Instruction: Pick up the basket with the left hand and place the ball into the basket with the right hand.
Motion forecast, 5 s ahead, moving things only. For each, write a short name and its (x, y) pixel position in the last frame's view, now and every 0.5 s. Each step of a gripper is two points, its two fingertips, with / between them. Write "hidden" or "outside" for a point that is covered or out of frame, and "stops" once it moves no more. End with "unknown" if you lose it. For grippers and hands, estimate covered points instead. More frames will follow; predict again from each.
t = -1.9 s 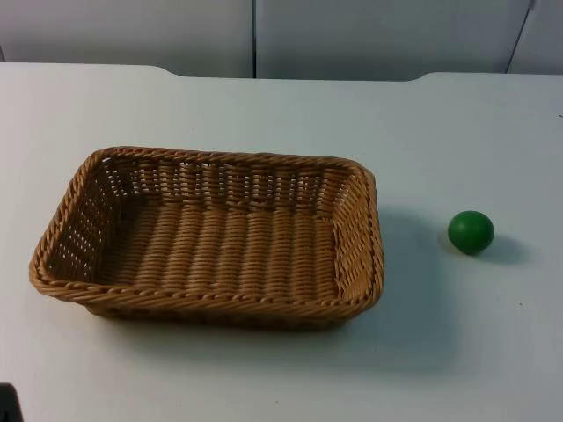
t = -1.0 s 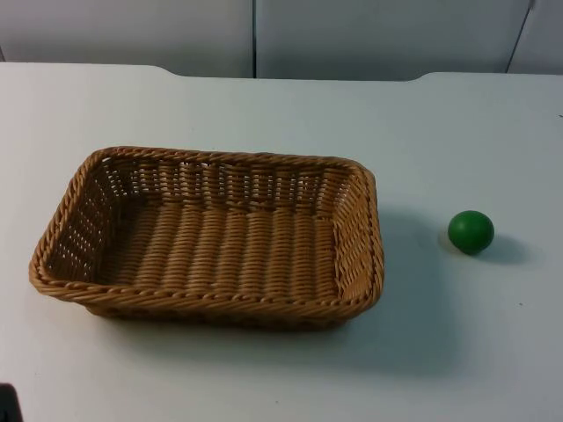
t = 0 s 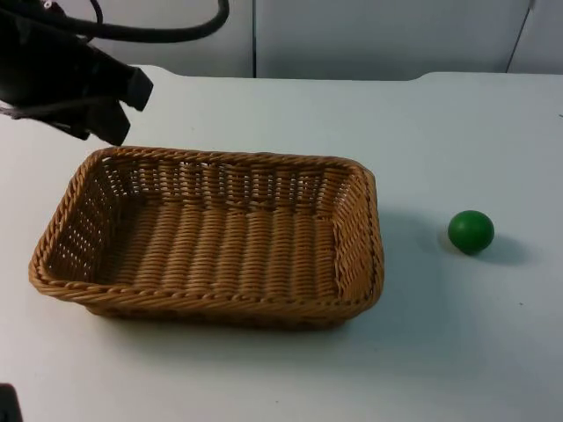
brown wicker basket: (211, 236) (211, 236) (211, 236) (211, 236) (210, 236) (210, 237) (208, 222) (202, 189) (212, 134) (213, 120) (211, 120)
robot's left gripper: (95, 135)/(123, 141) (94, 167)/(144, 178) (73, 181)/(121, 195) (54, 174)/(103, 189) (58, 214)/(105, 229) (77, 236)/(101, 242) (88, 203)/(101, 204) (72, 146)/(85, 145) (68, 137)/(79, 132) (63, 128)/(74, 123) (63, 128)/(74, 123)

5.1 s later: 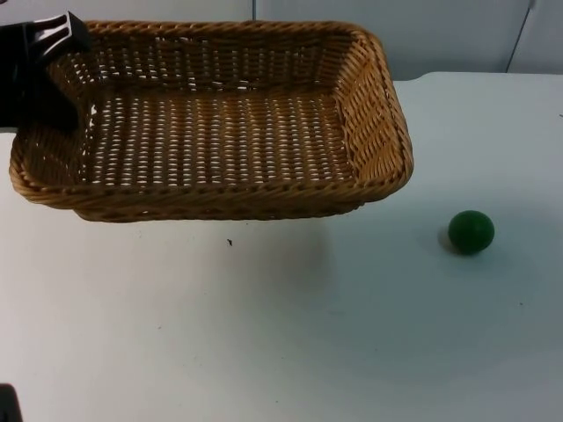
green ball: (471, 232) (471, 232) (471, 232) (471, 232) (471, 232) (471, 232) (471, 232) (471, 232) (471, 232) (467, 232) (466, 182)
robot's right gripper: outside outside outside outside outside outside (527, 208)/outside (474, 195)/(532, 192) (455, 230)/(510, 226) (440, 245)/(490, 241) (446, 187)/(482, 183)

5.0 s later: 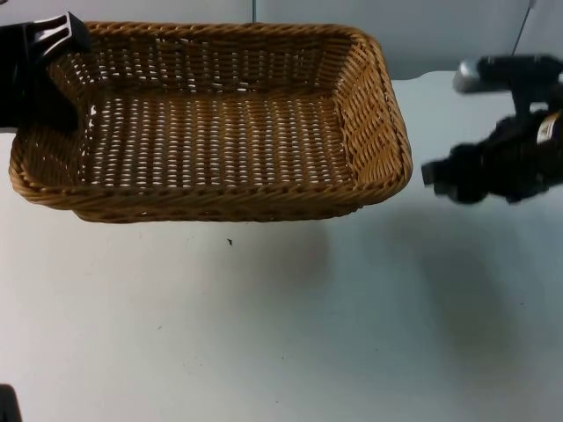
brown wicker basket: (210, 122) (210, 122) (209, 122) (207, 120) (207, 120) (207, 120) (209, 140) (212, 175) (223, 216) (228, 226) (229, 226)
green ball: (466, 182) (426, 3) (304, 26) (222, 77) (203, 92) (200, 92) (214, 139) (239, 218) (310, 263) (331, 247) (334, 224)
robot's left gripper: (63, 128)/(74, 123) (63, 128)/(74, 123) (62, 128)/(73, 123) (60, 126)/(71, 121) (60, 126)/(71, 121) (60, 126)/(71, 121) (60, 126)/(70, 121) (67, 148)/(78, 144) (93, 216)/(106, 212) (82, 189)/(140, 174) (35, 91)/(52, 89)
robot's right gripper: (446, 187)/(482, 183) outside (254, 35)/(296, 21) (196, 93)/(235, 77) (187, 109)/(225, 93) (186, 106)/(224, 90) (171, 97)/(225, 76) outside outside outside outside

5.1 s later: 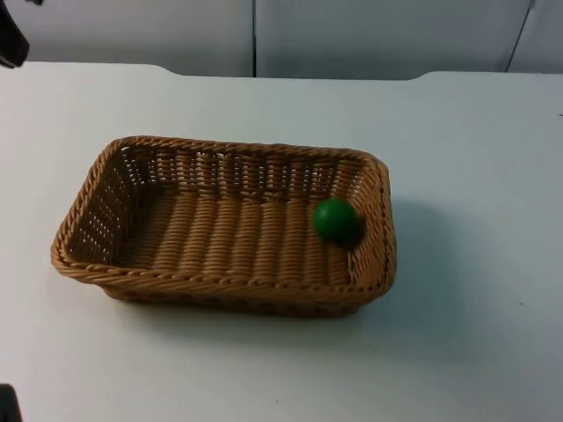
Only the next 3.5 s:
green ball: (335, 220) (335, 227) (334, 233) (334, 232) stops
robot's left gripper: (17, 56)/(18, 56) outside outside stops

